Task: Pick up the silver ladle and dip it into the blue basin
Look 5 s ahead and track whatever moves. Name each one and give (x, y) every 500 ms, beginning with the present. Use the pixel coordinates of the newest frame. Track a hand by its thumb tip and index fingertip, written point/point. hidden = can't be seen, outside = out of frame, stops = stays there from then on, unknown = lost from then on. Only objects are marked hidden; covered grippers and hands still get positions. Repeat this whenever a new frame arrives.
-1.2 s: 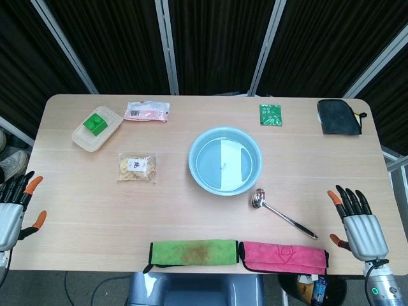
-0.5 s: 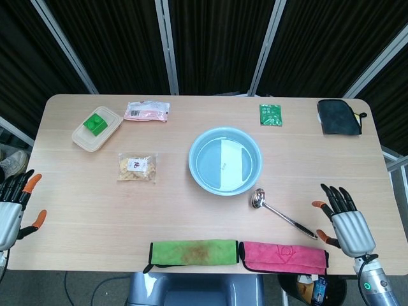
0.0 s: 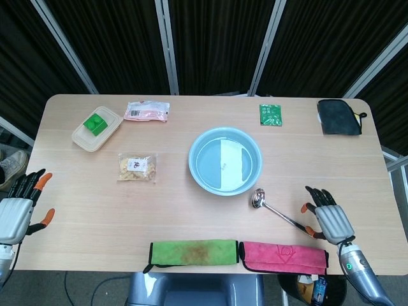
silver ladle: (284, 215) (284, 215) (284, 215) (284, 215) (284, 215) (284, 215) (284, 215) (285, 219) (284, 222) (285, 222) (291, 220)
right robot hand: (306, 227)/(302, 211) (307, 221)/(304, 206) (303, 225)/(303, 210) (299, 230)/(298, 216) (296, 233)/(294, 220) (293, 229)/(291, 217) (292, 225)/(290, 217) (291, 223)/(290, 218) (292, 224)/(291, 219) (297, 223)/(295, 218) (305, 221)/(303, 216)

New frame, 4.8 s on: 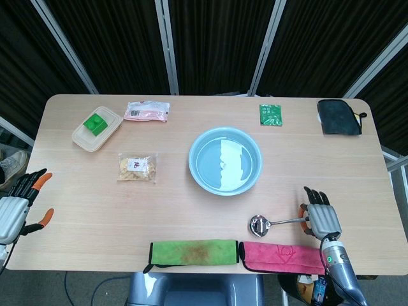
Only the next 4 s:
silver ladle: (289, 221) (294, 218) (291, 200) (274, 187) (255, 173) (250, 166) (246, 170) (244, 173) (238, 171)
left robot hand: (52, 209)/(52, 173) (52, 211)/(52, 174) (50, 209)/(48, 173) (48, 206)/(47, 171) (41, 201)/(36, 166) (40, 198)/(34, 164) (39, 196)/(33, 162) (35, 193)/(30, 159) (35, 194)/(30, 160)
right robot hand: (302, 222)/(300, 217) (308, 219)/(306, 214) (307, 201)/(305, 196) (290, 187)/(288, 182) (269, 173)/(266, 168) (265, 166)/(262, 161) (261, 170)/(259, 165) (258, 173)/(256, 169) (252, 173)/(250, 168)

